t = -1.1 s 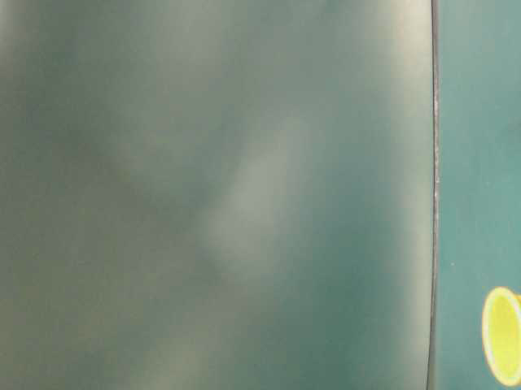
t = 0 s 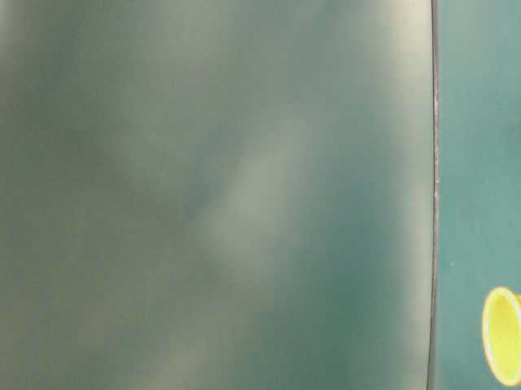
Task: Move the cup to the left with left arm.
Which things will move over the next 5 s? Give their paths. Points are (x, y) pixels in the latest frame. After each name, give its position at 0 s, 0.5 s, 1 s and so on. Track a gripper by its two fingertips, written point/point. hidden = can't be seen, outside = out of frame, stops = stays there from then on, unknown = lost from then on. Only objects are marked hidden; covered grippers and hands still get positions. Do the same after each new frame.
yellow cup: (508, 336) (508, 336) (508, 335) (507, 321) (507, 307) (504, 295) (490, 323) hidden hidden hidden hidden
black robot gripper: outside outside (505, 363)/(519, 388) (510, 332)/(519, 360) (514, 301)/(519, 330) (512, 286)/(519, 310) (488, 310)/(517, 327) outside outside outside outside

